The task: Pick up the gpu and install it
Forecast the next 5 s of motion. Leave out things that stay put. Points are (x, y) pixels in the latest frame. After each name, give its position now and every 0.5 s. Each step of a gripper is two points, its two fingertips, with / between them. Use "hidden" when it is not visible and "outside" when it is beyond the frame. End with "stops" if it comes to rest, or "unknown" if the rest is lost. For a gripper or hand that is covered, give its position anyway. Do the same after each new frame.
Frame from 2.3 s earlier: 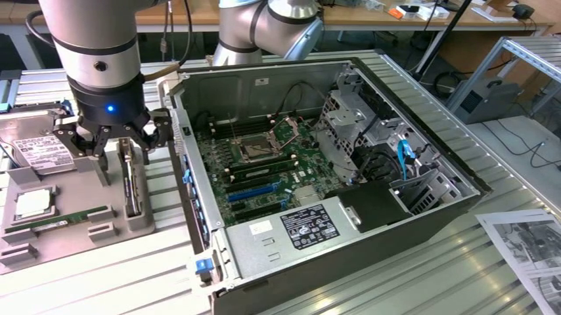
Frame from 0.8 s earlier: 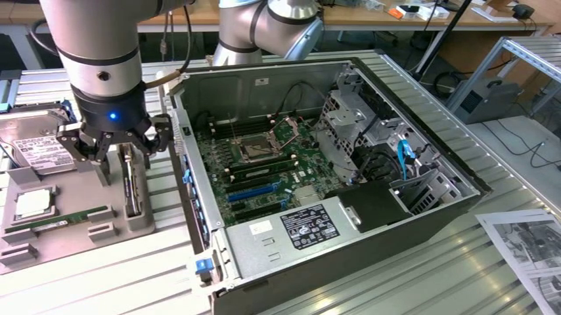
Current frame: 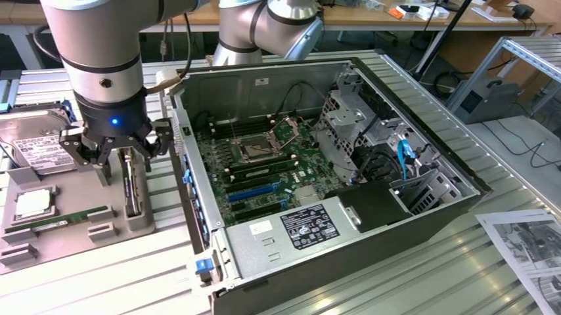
black two-finger gripper: (108, 178)/(149, 171) (109, 179)/(149, 173) (109, 181)/(150, 175) (110, 181)/(150, 175) (110, 182)/(150, 176) (110, 182)/(150, 176) (112, 182)/(148, 177) (116, 182)/(145, 178) stops

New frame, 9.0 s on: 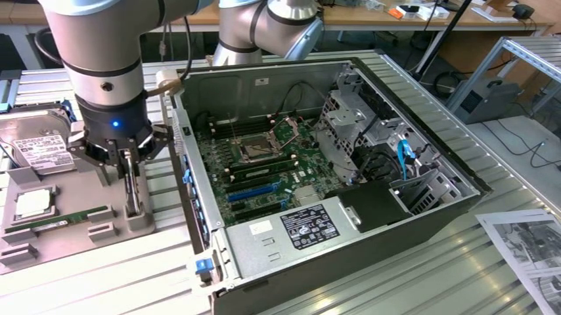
graphics card: (130, 178) (129, 175) (128, 173) (127, 171) (126, 168) (125, 165) (124, 162) (123, 160) (123, 158) stops
black two-finger gripper: (121, 179)/(138, 176) (120, 176)/(137, 174) (119, 174)/(136, 171) (119, 172)/(135, 169) (118, 169)/(135, 166) (116, 166)/(134, 163) (115, 163)/(133, 160) (114, 161)/(132, 158) (113, 159)/(131, 156) (113, 156)/(131, 154) (112, 154)/(130, 152)

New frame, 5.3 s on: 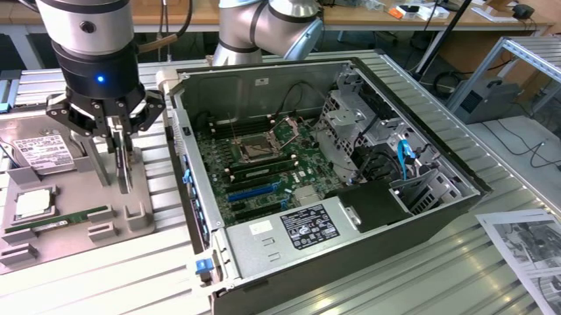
graphics card: (121, 153) (120, 150) (119, 148) (118, 145) (117, 142) (115, 137) (114, 132) (112, 127) (110, 121) (108, 116) (106, 110)
black two-finger gripper: (111, 153)/(130, 151) (110, 150)/(129, 148) (109, 148)/(128, 145) (108, 145)/(127, 142) (107, 142)/(126, 140) (105, 137)/(125, 135) (103, 132)/(123, 130) (100, 127)/(121, 125) (98, 121)/(120, 119) (96, 115)/(118, 113) (94, 109)/(116, 107)

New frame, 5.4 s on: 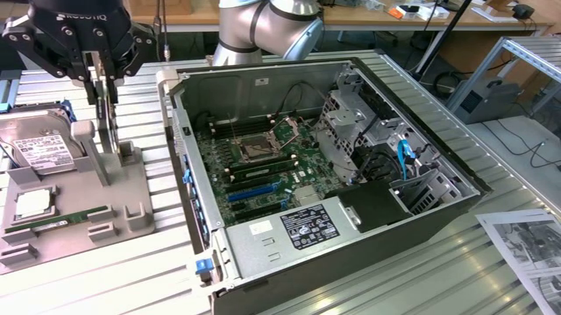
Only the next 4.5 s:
graphics card: (105, 107) (105, 107) (105, 106) (104, 104) (102, 99) (101, 94) (104, 94) (106, 94) stops
black two-finger gripper: (92, 105)/(115, 103) (92, 105)/(115, 103) (92, 104)/(115, 102) (91, 102)/(114, 101) (89, 98)/(112, 96) (88, 94)/(112, 92) (90, 93)/(114, 92) (93, 93)/(116, 91) stops

